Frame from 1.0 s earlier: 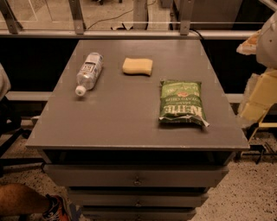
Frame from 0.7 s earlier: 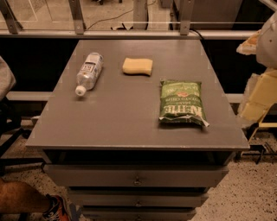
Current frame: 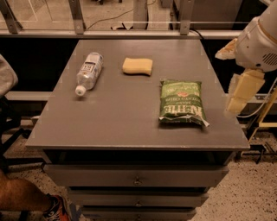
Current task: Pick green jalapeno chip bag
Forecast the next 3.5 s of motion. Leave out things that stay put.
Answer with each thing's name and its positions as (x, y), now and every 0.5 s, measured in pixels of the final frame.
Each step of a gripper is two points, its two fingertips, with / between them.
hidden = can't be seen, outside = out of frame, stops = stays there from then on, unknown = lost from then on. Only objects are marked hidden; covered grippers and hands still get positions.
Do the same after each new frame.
green jalapeno chip bag: (182, 102) (182, 102) (182, 102) (182, 102) (182, 102) (183, 102) (187, 99) (190, 98)
robot gripper with yellow fingers: (216, 56)/(228, 116) (201, 62)/(214, 115) (190, 67)/(200, 117) (180, 75)/(190, 124) (175, 85)/(184, 133) (175, 96)/(179, 129) (182, 93)/(183, 114) (187, 90)/(189, 103)

